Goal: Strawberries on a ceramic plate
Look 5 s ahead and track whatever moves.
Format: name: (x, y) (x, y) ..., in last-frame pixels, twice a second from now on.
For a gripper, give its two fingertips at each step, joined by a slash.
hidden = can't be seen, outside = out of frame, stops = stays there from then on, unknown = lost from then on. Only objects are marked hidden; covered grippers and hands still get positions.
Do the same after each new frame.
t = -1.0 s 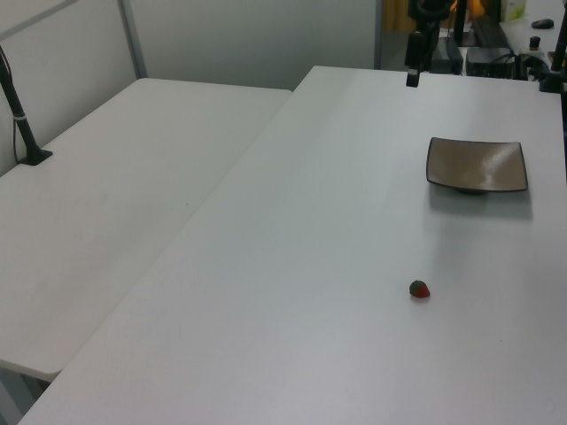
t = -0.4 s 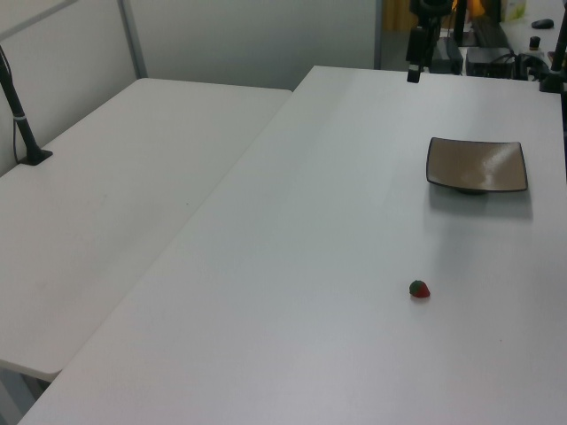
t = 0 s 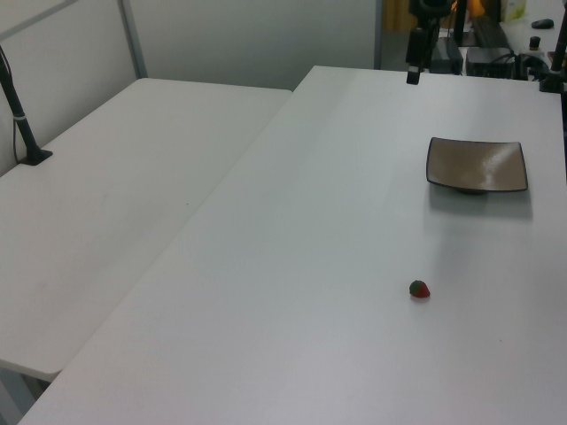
red strawberry: (420, 290) (420, 290) (420, 290) (420, 290) (420, 290) (420, 290) (420, 290) (420, 290) (419, 290) (400, 254) (391, 174)
gripper: (424, 69)/(413, 85) (420, 85)/(414, 102) (416, 119)/(417, 141) (415, 170)/(422, 195) (425, 194)/(434, 222) (422, 234)/(433, 264) (414, 260)/(426, 292) (415, 279)/(424, 304) (417, 287)/(421, 299) (399, 254)/(402, 265) (391, 174)/(390, 182)

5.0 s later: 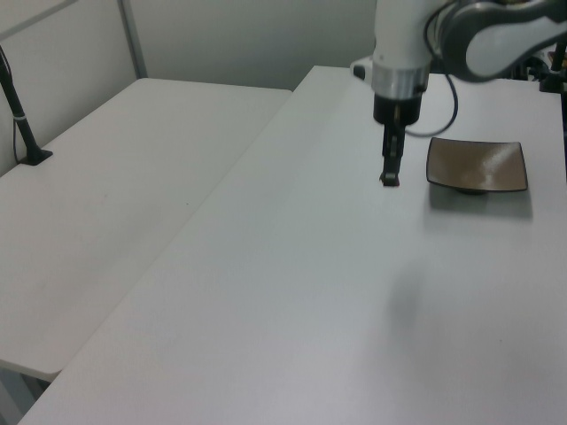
red strawberry: (389, 178) (415, 121) (443, 103) (460, 113) (462, 136) (460, 161) (465, 175) (476, 174) (481, 173) stops
gripper: (390, 179)/(390, 188) (412, 121)/(413, 128) (442, 98)/(446, 103) (461, 108)/(465, 113) (462, 135)/(466, 140) (455, 162)/(459, 168) (460, 166)/(466, 176) (451, 149)/(460, 167) (427, 98)/(422, 115) (427, 63)/(411, 78) (424, 63)/(410, 77)

